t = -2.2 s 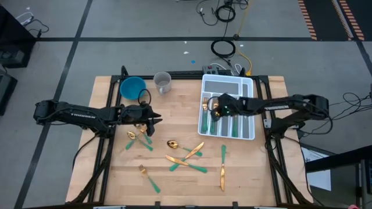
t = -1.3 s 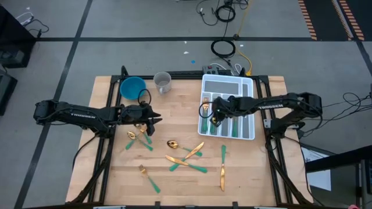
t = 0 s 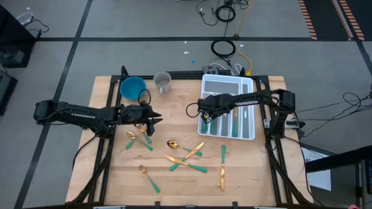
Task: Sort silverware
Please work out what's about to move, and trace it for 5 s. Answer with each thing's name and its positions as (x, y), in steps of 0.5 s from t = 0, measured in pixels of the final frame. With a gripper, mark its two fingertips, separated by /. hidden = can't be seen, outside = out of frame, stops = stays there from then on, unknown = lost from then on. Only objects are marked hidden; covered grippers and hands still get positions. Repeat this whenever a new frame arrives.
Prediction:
gold spoon with green handle: (214, 117) (214, 117) (214, 117) (215, 114) (218, 113) (219, 111) (217, 109) (218, 107) (219, 105) (217, 104) (216, 107)
robot's right gripper: (213, 113)/(217, 110) (212, 111)/(216, 109) (213, 115)/(216, 113) (215, 114)/(215, 114) (216, 109)/(216, 109) (220, 104)/(220, 104) (214, 102)/(214, 102) (219, 104)/(219, 104) (221, 103)/(221, 103) (218, 105)/(218, 105) (219, 108)/(219, 108)

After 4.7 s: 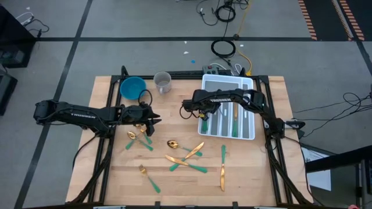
gold spoon with green handle: (216, 104) (216, 108) (216, 112) (214, 114) (213, 116) (213, 116) (213, 116) (219, 116) stops
robot's left gripper: (160, 117)/(161, 120) (160, 117)/(161, 120) (160, 117)/(161, 120) (160, 117)/(161, 120) (170, 117)/(172, 120) (185, 119)/(186, 120) (194, 122)/(195, 123) (200, 122)/(201, 123) (194, 124)/(195, 125) (176, 135)/(176, 137) (157, 150)/(157, 152)
robot's right gripper: (218, 106)/(218, 106) (218, 109)/(218, 108) (214, 112)/(216, 108) (207, 106)/(209, 102) (232, 95)/(236, 91) (237, 105)/(241, 101) (237, 106)/(241, 101) (237, 106)/(241, 101) (234, 115)/(237, 110) (223, 148)/(225, 142) (201, 158)/(200, 152)

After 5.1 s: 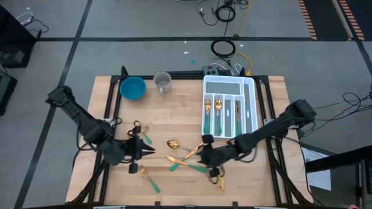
gold knife with green handle: (187, 164) (187, 164) (187, 164) (187, 164) (187, 163) (189, 159) (212, 125) (233, 98) (241, 96) (239, 106) (239, 110)
robot's left gripper: (155, 150)/(155, 152) (150, 154)/(150, 156) (148, 156)/(148, 158) (148, 155)/(148, 158) (147, 154)/(147, 156) (148, 151)/(148, 154) (149, 148)/(149, 150) (149, 143)/(149, 145) (149, 142)/(150, 144) (149, 139)/(150, 141) (150, 135)/(151, 137)
robot's right gripper: (198, 161)/(197, 155) (189, 168)/(188, 160) (188, 167)/(188, 159) (188, 168)/(188, 161) (189, 164)/(189, 164) (191, 163)/(191, 163) (208, 124)/(208, 124) (237, 99)/(237, 99) (244, 103)/(244, 103) (238, 108)/(238, 108) (239, 112)/(239, 112)

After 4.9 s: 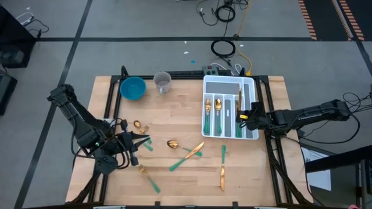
gold knife with green handle: (239, 110) (239, 112) (239, 114) (239, 115) (238, 117) stops
robot's left gripper: (150, 135)/(151, 138) (150, 134)/(151, 136) (150, 134)/(151, 136) (150, 134)/(151, 136) (150, 134)/(151, 136) (149, 134)/(150, 136) (149, 134)/(150, 136) (149, 134)/(150, 136) (151, 131)/(151, 133) (160, 122)/(161, 125) (148, 118)/(150, 120)
robot's right gripper: (239, 111)/(239, 111) (238, 115)/(238, 115) (239, 117)/(239, 117) (237, 119)/(237, 119) (237, 119)/(237, 119) (238, 119)/(238, 119) (238, 118)/(238, 118) (236, 117)/(238, 118) (229, 102)/(232, 101) (236, 103)/(238, 100) (238, 111)/(240, 107)

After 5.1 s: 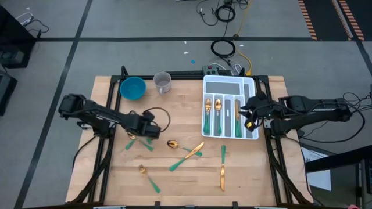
gold fork with green handle: (137, 138) (137, 138) (137, 138) (137, 138) (138, 139) (144, 140) (170, 137) (170, 148) (179, 152) stops
robot's left gripper: (144, 122)/(146, 124) (139, 130)/(141, 132) (138, 133)/(140, 134) (138, 133)/(140, 135) (140, 136)/(140, 136) (147, 137)/(148, 137) (173, 137)/(173, 138) (170, 152)/(169, 152) (182, 152)/(182, 152) (183, 155)/(182, 156) (182, 157)/(181, 157)
robot's right gripper: (238, 112)/(240, 108) (239, 114)/(241, 111) (239, 115)/(241, 111) (239, 115)/(241, 111) (239, 115)/(241, 111) (238, 115)/(240, 111) (233, 119)/(233, 115) (224, 124)/(223, 119) (209, 134)/(208, 129) (206, 147)/(203, 142) (195, 148)/(192, 143)

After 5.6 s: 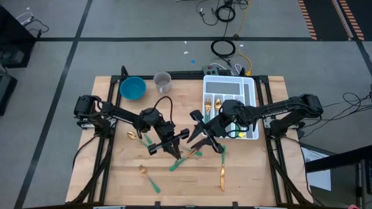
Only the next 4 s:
gold fork with green handle: (180, 156) (189, 152) (193, 148) (194, 146) (195, 142) (195, 142) (201, 134) (209, 124) (213, 118)
robot's left gripper: (179, 159)/(178, 160) (192, 150)/(191, 151) (197, 146)/(197, 146) (198, 145)/(198, 146) (199, 140)/(199, 140) (199, 140)/(199, 140) (200, 138)/(199, 140) (194, 138)/(192, 143) (189, 139)/(187, 144)
robot's right gripper: (190, 147)/(187, 142) (203, 137)/(200, 132) (205, 141)/(202, 136) (204, 137)/(202, 132) (204, 137)/(202, 132) (202, 132)/(202, 132) (203, 131)/(203, 131) (208, 127)/(208, 127) (217, 104)/(217, 104)

